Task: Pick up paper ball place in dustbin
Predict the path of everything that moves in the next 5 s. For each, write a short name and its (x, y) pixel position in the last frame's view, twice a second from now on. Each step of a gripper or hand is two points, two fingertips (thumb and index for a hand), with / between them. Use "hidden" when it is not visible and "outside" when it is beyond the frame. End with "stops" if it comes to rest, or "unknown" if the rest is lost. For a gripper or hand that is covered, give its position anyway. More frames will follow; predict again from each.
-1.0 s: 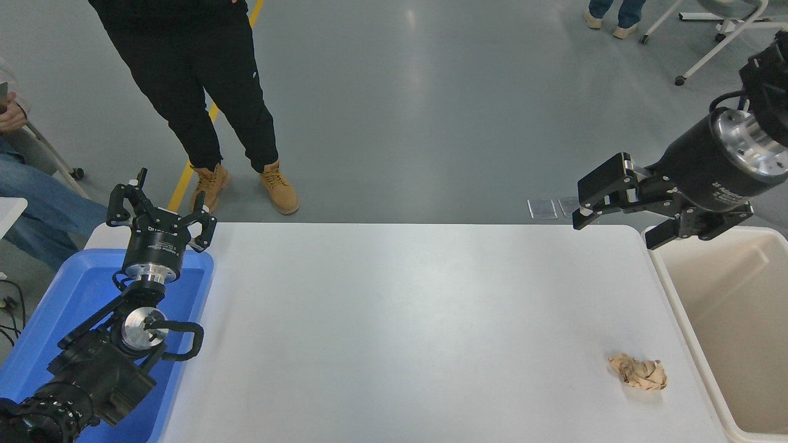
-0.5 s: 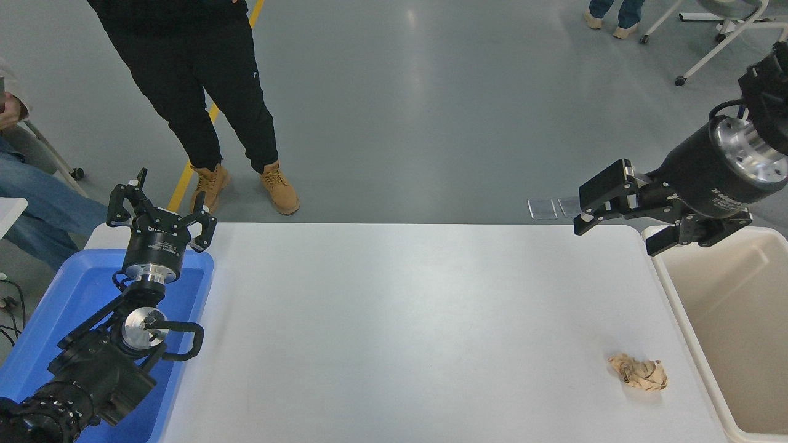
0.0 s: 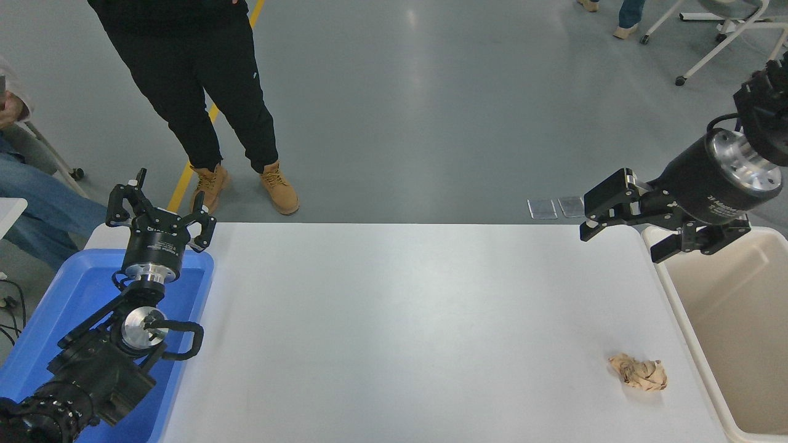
crumpled brown paper ball: (639, 373) (639, 373) (639, 373) (639, 373) (639, 373) (639, 373) (639, 373) (637, 374) (633, 376) (638, 337) (632, 241)
human hand (seated person) on the left: (6, 101)/(0, 118) (6, 101)/(0, 118) (6, 101)/(0, 118) (7, 100)/(0, 119) (10, 98)/(0, 116) (11, 97)/(0, 114) (10, 97)/(0, 113) (11, 96)/(0, 112) (13, 95)/(0, 113) (14, 95)/(0, 113) (16, 87)/(0, 103)
robot's right gripper: (586, 240)/(651, 261) (600, 228)/(663, 252) (618, 236)/(682, 265) (641, 264)/(702, 294) (665, 304)/(725, 337) (651, 336)/(701, 376) (643, 345)/(686, 388) (634, 347)/(673, 391) (636, 371)/(643, 379) (640, 347)/(640, 347) (632, 244)/(632, 244)

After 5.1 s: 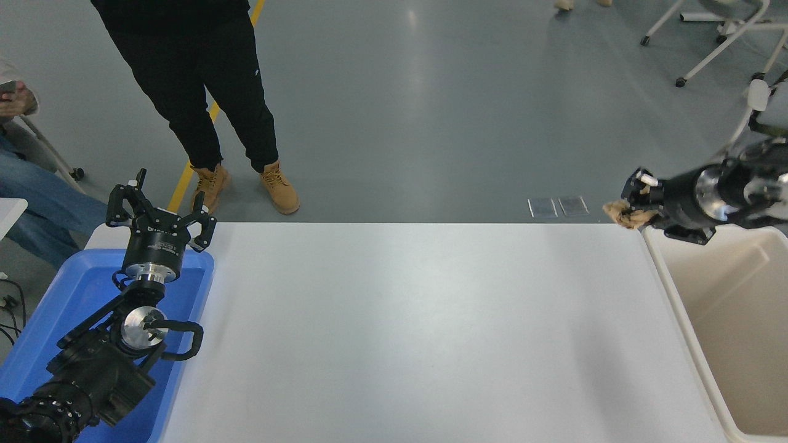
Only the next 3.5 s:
crumpled brown paper ball: (629, 214) (655, 130) (717, 147) (783, 209) hidden hidden hidden hidden
human hand (seated person) on the left: (17, 85)/(0, 100) (18, 94)/(0, 104) (19, 96)/(0, 106) (18, 97)/(0, 108) (21, 99)/(0, 109) (22, 102)/(2, 116) (21, 100)/(0, 116) (28, 100)/(3, 117)
human hand (standing person) on the right: outside outside outside outside (234, 15)/(249, 29) (269, 48)/(279, 60) (279, 52)/(290, 61) (359, 52)/(364, 59)
robot's right gripper: (632, 213)/(632, 213) (648, 128)/(648, 128) (742, 145)/(742, 145) outside (761, 300)/outside (754, 288)/(787, 335) (646, 172)/(684, 206) (527, 161)/(577, 181)

